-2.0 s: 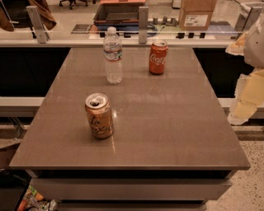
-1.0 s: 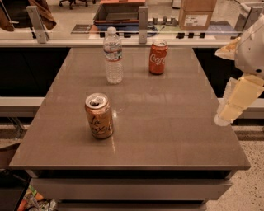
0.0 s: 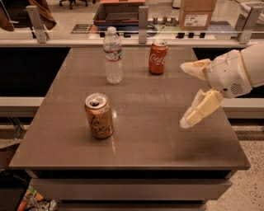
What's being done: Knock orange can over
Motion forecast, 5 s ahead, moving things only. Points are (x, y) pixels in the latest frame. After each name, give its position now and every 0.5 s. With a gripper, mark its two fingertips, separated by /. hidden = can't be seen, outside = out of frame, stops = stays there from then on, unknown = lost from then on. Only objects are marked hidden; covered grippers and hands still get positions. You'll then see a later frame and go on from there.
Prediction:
robot gripper: (181, 66)/(182, 124) (175, 67)/(176, 125) (168, 69)/(170, 125) (161, 70)/(162, 126) (153, 71)/(153, 127) (142, 73)/(142, 129) (127, 77)/(128, 134) (114, 83)/(115, 141) (102, 86)/(103, 144) (91, 97)/(88, 135) (86, 103)/(82, 131)

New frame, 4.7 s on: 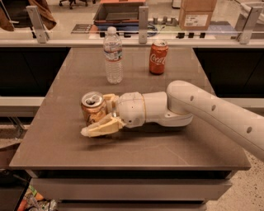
orange LaCroix can: (95, 115) (94, 115) (94, 115) (97, 112) (101, 109) (106, 106) (108, 104) (106, 104) (103, 108) (100, 109) (101, 110)
robot gripper: (87, 101)/(82, 132) (86, 104)/(82, 130) (85, 106)/(81, 128) (87, 105)/(83, 126) (92, 102)/(88, 122) (97, 98)/(94, 119) (99, 98)/(95, 117) (98, 100)/(94, 118) (95, 103)/(92, 123) (93, 105)/(90, 124) (93, 106)/(91, 125)

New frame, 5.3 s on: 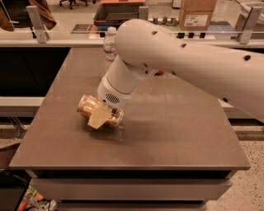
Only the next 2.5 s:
orange LaCroix can: (100, 111) (100, 111) (99, 111) (101, 117) stops
robot gripper: (93, 106)/(91, 126) (93, 106)/(90, 126) (93, 103)/(89, 129) (93, 100)/(88, 131) (92, 105)/(89, 126) (91, 105)/(88, 125)

